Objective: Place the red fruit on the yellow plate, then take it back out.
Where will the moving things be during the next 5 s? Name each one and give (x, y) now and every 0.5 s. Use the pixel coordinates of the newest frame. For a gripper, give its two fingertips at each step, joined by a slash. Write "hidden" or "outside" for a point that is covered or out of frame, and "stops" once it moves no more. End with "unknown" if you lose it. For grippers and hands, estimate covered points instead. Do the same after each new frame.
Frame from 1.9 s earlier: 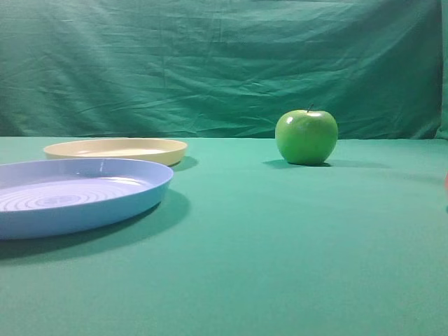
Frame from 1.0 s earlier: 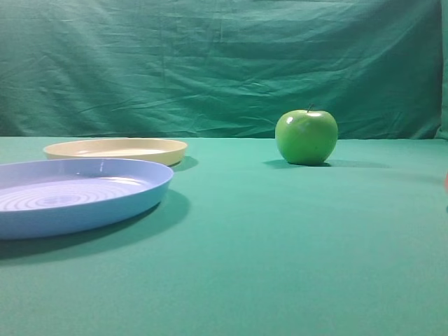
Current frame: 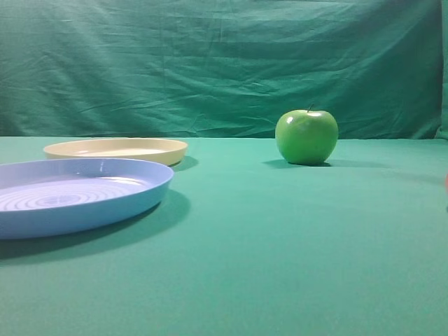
red fruit: (447, 182) (447, 182) (447, 182) (447, 182) hidden hidden (389, 52) (254, 21) (131, 95) (113, 131) (109, 140)
black robot gripper: outside outside outside outside outside outside (368, 55)/(412, 42) (238, 18)/(271, 10) (118, 93)/(148, 86) (87, 136)/(139, 127) (110, 105)/(165, 102)

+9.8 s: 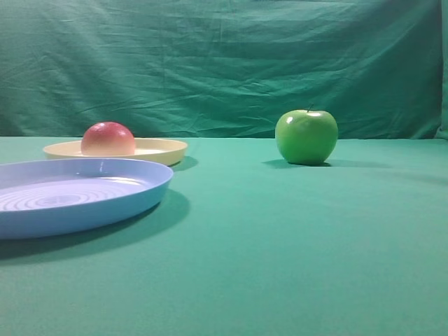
red fruit: (109, 140) (109, 140) (109, 140) (109, 140) (109, 140) (109, 140) (109, 140) (109, 140) (119, 120) (151, 58) (181, 1)
black robot gripper: outside outside outside outside outside outside (126, 68)/(135, 68) (102, 103)/(135, 98) (80, 134)/(134, 125) outside outside

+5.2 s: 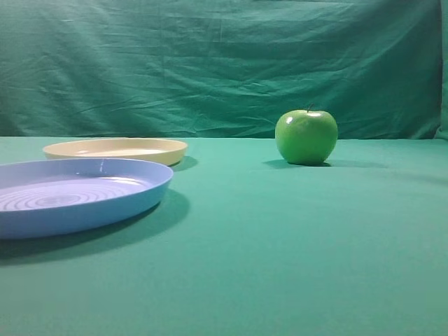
red fruit: hidden hidden (447, 91) (446, 141) (445, 173) (445, 177) stops
black robot gripper: outside outside outside (444, 161)/(447, 154) (427, 152)/(447, 146) outside outside outside outside outside outside

